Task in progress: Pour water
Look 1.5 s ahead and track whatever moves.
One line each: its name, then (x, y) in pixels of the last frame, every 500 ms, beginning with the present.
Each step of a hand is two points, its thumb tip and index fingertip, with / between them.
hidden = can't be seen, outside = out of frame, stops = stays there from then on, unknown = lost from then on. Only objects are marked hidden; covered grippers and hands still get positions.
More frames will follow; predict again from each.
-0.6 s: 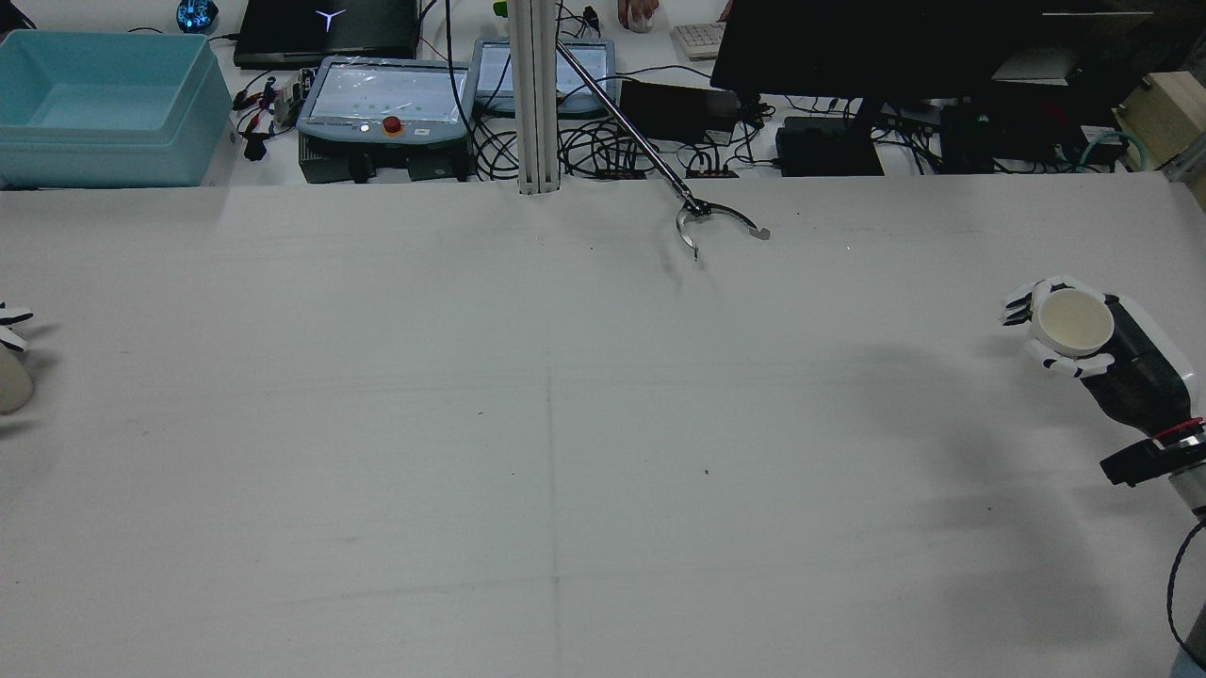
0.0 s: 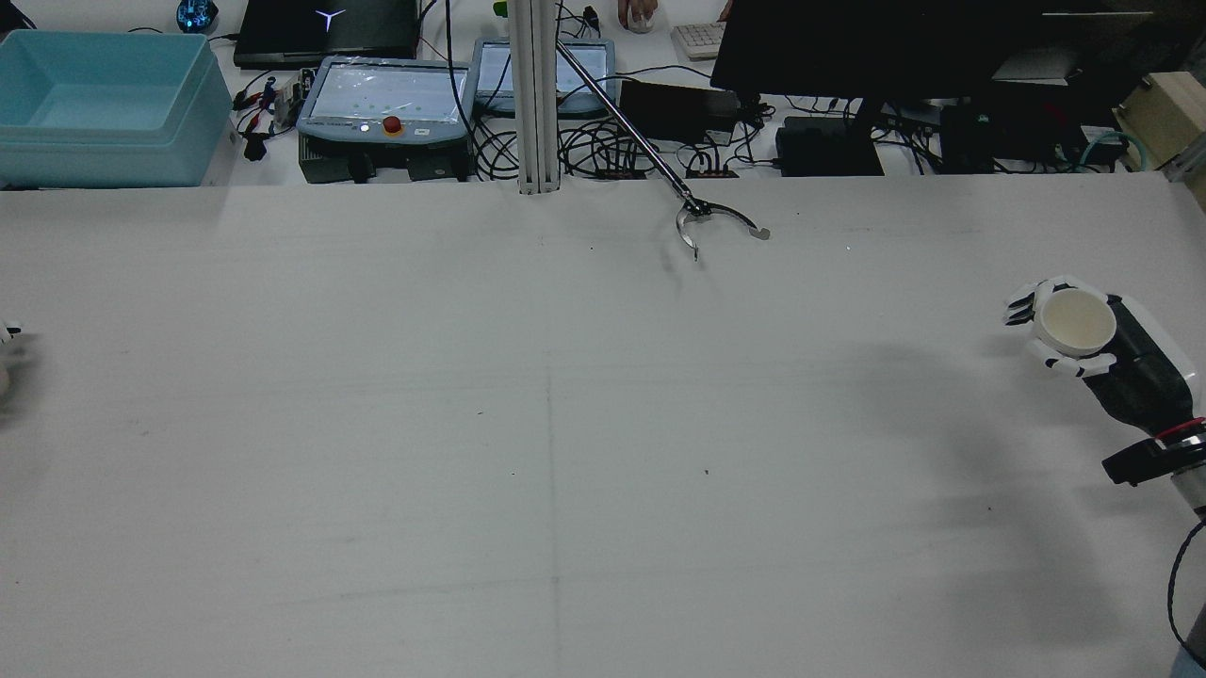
beige cup: (0, 375) (44, 325) (247, 313) (396, 326)
cream cup: (1072, 326) (1109, 293) (1134, 273) (1138, 262)
left robot hand: (0, 358)/(19, 330) (66, 356)/(104, 307) (264, 343)/(311, 303) (415, 369)/(456, 322)
right robot hand: (1048, 362)/(1010, 307) (1088, 326)/(1048, 273) (1110, 307)/(1068, 252) (1116, 294)/(1074, 237)

